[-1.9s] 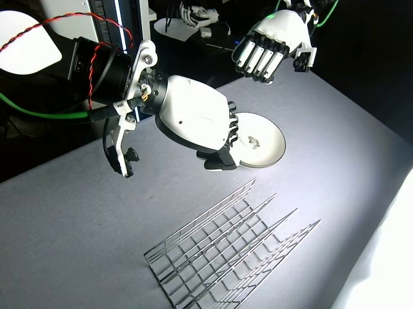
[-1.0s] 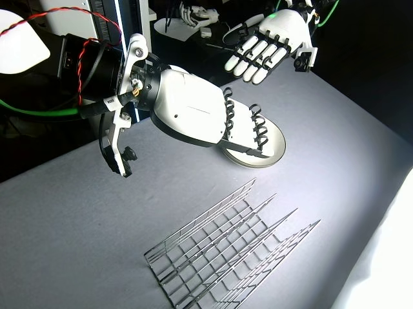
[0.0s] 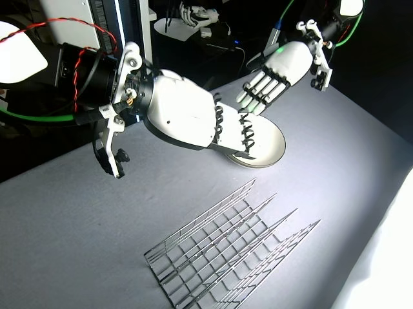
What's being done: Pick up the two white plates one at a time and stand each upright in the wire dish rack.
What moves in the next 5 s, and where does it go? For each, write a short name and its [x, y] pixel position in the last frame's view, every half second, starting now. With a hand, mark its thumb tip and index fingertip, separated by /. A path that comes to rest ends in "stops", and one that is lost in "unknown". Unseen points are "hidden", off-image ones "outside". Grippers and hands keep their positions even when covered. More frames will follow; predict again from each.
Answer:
white plate with dark rim: [253, 140] [253, 140] [253, 140] [253, 140] [253, 140] [252, 140] [249, 142] [243, 144] stops
left robot hand: [203, 103]/[248, 120] [208, 91]/[245, 114] [210, 86]/[245, 112] [208, 91]/[252, 115] [208, 90]/[248, 119] [196, 118]/[237, 125] [194, 127]/[236, 127] [198, 133]/[239, 126] [204, 143]/[244, 128] [208, 158]/[247, 130] [212, 161]/[240, 135]
right robot hand: [248, 67]/[238, 100] [250, 79]/[240, 115] [254, 88]/[245, 125] [261, 91]/[254, 128] [263, 92]/[255, 127] [259, 93]/[252, 128] [250, 97]/[243, 131] [240, 101]/[234, 135] stops

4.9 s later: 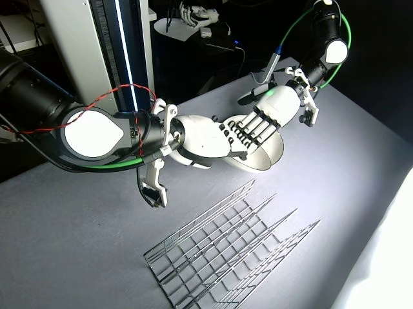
white plate with dark rim: [242, 144] [242, 145] [243, 144] [243, 144] [241, 143] [239, 140] [247, 133] [262, 119] [271, 134] [277, 156] [284, 178]
wire dish rack: [228, 253] [228, 253] [228, 253] [228, 253] [228, 253] [228, 253] [228, 253] [228, 253] [231, 256] [233, 259] [236, 263]
left robot hand: [212, 161]/[241, 135] [212, 163]/[237, 138] [222, 160]/[243, 137] [228, 156]/[245, 135] [229, 153]/[244, 134] [229, 150]/[246, 131] [235, 135]/[256, 117] [250, 112]/[275, 100] [259, 123]/[290, 112] [265, 142]/[303, 132] [271, 161]/[316, 153]
right robot hand: [239, 102]/[234, 135] [239, 102]/[234, 136] [240, 102]/[235, 136] [243, 102]/[238, 135] [250, 97]/[248, 132] [267, 81]/[275, 121] [286, 69]/[304, 109] [292, 70]/[314, 109] [292, 71]/[316, 110] stops

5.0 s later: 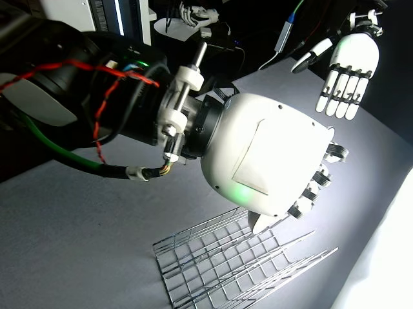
white plate with dark rim: [284, 178] [296, 171] [288, 208] [261, 227] [234, 250] [231, 252] [231, 247] [240, 250] stops
wire dish rack: [236, 263] [236, 263] [236, 263] [236, 263] [233, 257] [231, 253] [229, 249] [235, 251] stops
left robot hand: [271, 161]/[316, 153] [284, 153]/[330, 144] [273, 192]/[318, 189] [242, 212]/[283, 214] [215, 233]/[248, 246] [211, 235]/[244, 249] [209, 222]/[255, 248] [230, 201]/[301, 255] [250, 150]/[339, 208] [249, 110]/[314, 133] [233, 121]/[285, 115]
right robot hand: [292, 71]/[318, 110] [286, 70]/[313, 106] [281, 70]/[302, 109] [281, 70]/[302, 109] [279, 72]/[300, 111] [278, 71]/[298, 110] [260, 74]/[269, 112] [254, 82]/[259, 121] [252, 86]/[258, 125] [246, 88]/[255, 125] [244, 87]/[253, 126]

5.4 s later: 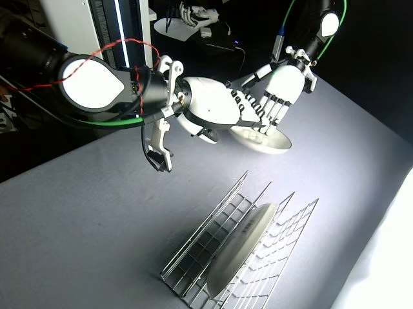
white plate with dark rim: [259, 135] [261, 135] [261, 135] [261, 135] [261, 134] [258, 131] [257, 129] [256, 124] [258, 118] [268, 111] [267, 123]
left robot hand: [217, 140]/[263, 113] [218, 142]/[260, 117] [225, 149]/[264, 123] [237, 153]/[272, 128] [248, 148]/[274, 128] [249, 141]/[268, 125] [245, 132]/[266, 117] [244, 120]/[267, 107] [245, 108]/[270, 97] [250, 97]/[279, 93] [248, 109]/[283, 100]
right robot hand: [243, 86]/[252, 126] [243, 85]/[252, 125] [243, 85]/[252, 125] [243, 85]/[252, 125] [243, 84]/[252, 124] [245, 83]/[255, 122] [251, 82]/[262, 121] [262, 80]/[273, 123] [271, 79]/[284, 125] [274, 79]/[288, 126] [275, 81]/[290, 127]

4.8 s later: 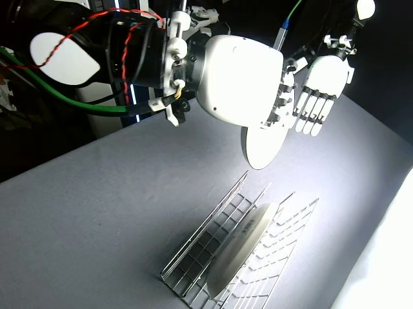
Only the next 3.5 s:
white plate with dark rim: [268, 117] [267, 132] [253, 165] [247, 181] [242, 197] [238, 207] stops
left robot hand: [248, 103]/[282, 96] [247, 119]/[285, 106] [232, 151]/[273, 140] [229, 165]/[268, 156] [225, 180]/[263, 171] [225, 175]/[266, 168] [230, 144]/[281, 136] [235, 113]/[296, 104]

